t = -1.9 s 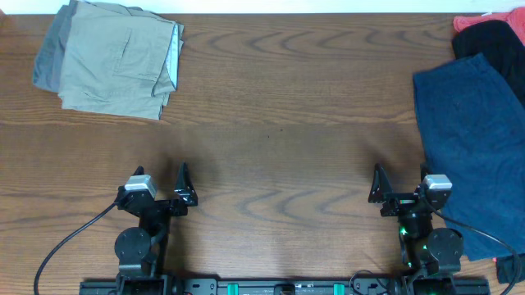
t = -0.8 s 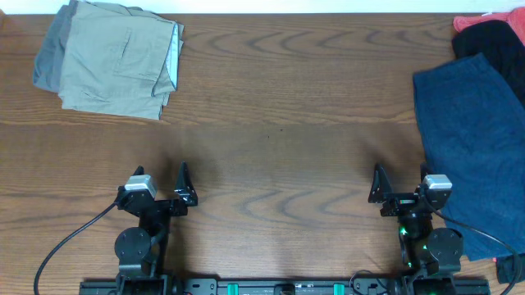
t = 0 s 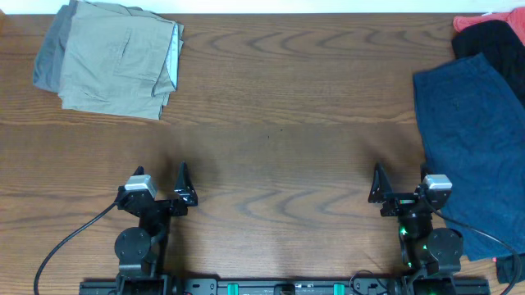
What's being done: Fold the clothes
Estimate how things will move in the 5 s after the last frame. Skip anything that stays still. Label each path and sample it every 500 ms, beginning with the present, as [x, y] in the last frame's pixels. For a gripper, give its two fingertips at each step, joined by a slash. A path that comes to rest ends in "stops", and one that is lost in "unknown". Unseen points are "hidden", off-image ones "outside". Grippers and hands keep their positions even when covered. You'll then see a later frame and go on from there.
navy blue shorts: [481, 156] [481, 156] [481, 156] [481, 156] [481, 156] [481, 156] [481, 156] [481, 156] [481, 156] [485, 157] [435, 148]
robot's right gripper: [379, 163]/[420, 163] [353, 176]/[372, 170] [364, 177]/[378, 159] [385, 77]/[426, 79] [401, 44]/[449, 47] [409, 81]/[450, 77] [408, 90]/[442, 86] [410, 92]/[439, 89] [424, 96]/[433, 95] [435, 94]/[435, 94] [440, 47]/[440, 47]

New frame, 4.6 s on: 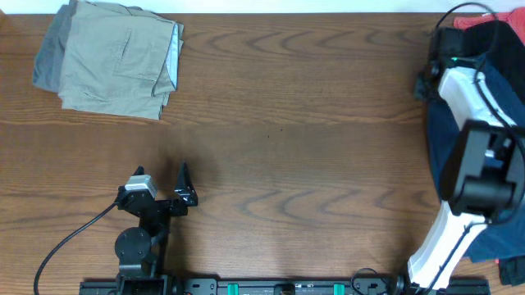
navy blue shorts: [486, 157] [422, 146] [358, 134] [327, 132] [316, 137] [305, 141] stops
robot's left gripper: [146, 162]/[189, 162] [146, 162]/[189, 162] [146, 162]/[189, 162] [146, 162]/[189, 162] [146, 162]/[189, 162] [146, 162]/[189, 162] [146, 162]/[189, 162] [146, 162]/[189, 162] [146, 162]/[189, 162] [181, 164]/[211, 170] [174, 160]/[211, 166]
robot's right gripper: [441, 88]/[441, 88] [418, 39]/[418, 39] [272, 68]/[272, 68] [245, 105]/[247, 103] [236, 137]/[248, 127] [265, 119]/[301, 105] [401, 71]/[447, 78] [478, 81]/[523, 102] stops

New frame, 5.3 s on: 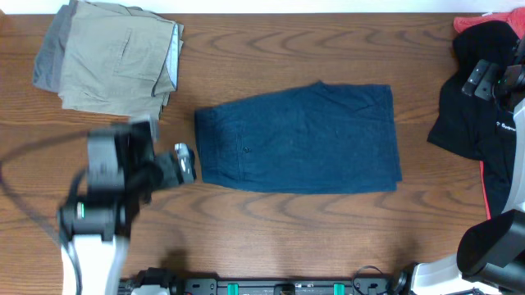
navy blue shorts: [305, 141] [305, 141] [305, 141] [305, 141] [302, 142] [281, 146] [244, 147] [261, 147] [277, 149] [288, 148] [296, 149]
robot's left gripper: [155, 152]/[198, 147] [166, 139]/[205, 132] [182, 138]/[216, 130] [192, 143]/[224, 135] [217, 138]/[224, 137] [188, 155]/[188, 155] [166, 119]/[167, 119] [226, 103]/[227, 103] [268, 110]/[269, 110] [299, 128]/[300, 128] [329, 133]/[330, 133]

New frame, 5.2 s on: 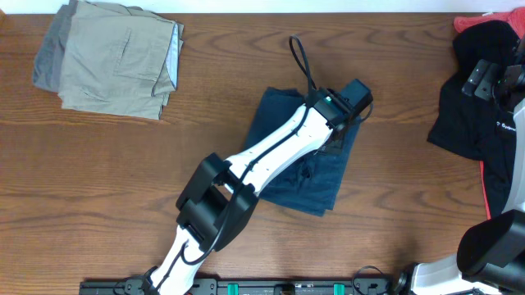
robot's left gripper: [326, 141]/[327, 142] [313, 147]/[345, 155] [317, 149]/[330, 152] [325, 161]/[327, 161] [333, 172]/[333, 172] [330, 184]/[332, 184] [341, 204]/[342, 204] [340, 149]/[341, 149] [348, 132]/[353, 133] [342, 139]/[350, 142] [287, 109]/[329, 118]

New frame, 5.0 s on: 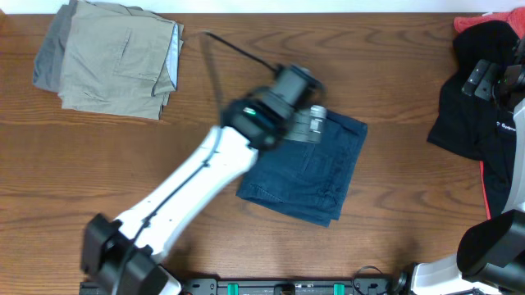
navy blue shorts: [304, 159] [304, 159] [304, 159] [292, 149] [262, 123] [232, 97] [184, 62] [164, 54] [154, 51] [135, 45] [136, 39]
robot's left gripper: [287, 109]/[329, 118] [234, 124]/[270, 128] [255, 144]/[284, 149] [276, 151]/[289, 152] [262, 140]/[263, 140] [204, 87]/[205, 87] [159, 46]/[160, 46] [139, 37]/[140, 37] [124, 33]/[125, 33] [110, 21]/[111, 21] [125, 6]/[126, 6]

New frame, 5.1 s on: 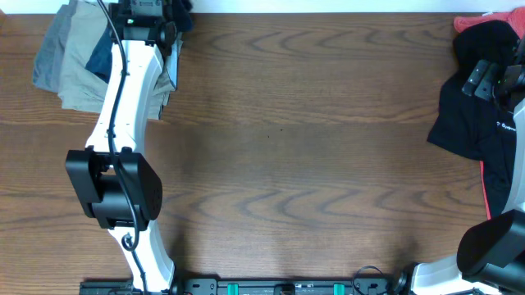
navy blue shorts: [138, 38] [152, 35] [170, 30] [162, 32] [142, 39] [123, 46] [112, 49] [109, 50] stops
robot's left gripper: [124, 6]/[126, 6] [149, 6]/[151, 6] outside [136, 4]/[138, 4] [107, 15]/[109, 14] [95, 25]/[102, 21] [62, 42]/[95, 22] [71, 26]/[76, 23] [71, 52]/[73, 52] [62, 49]/[64, 48] [81, 8]/outside

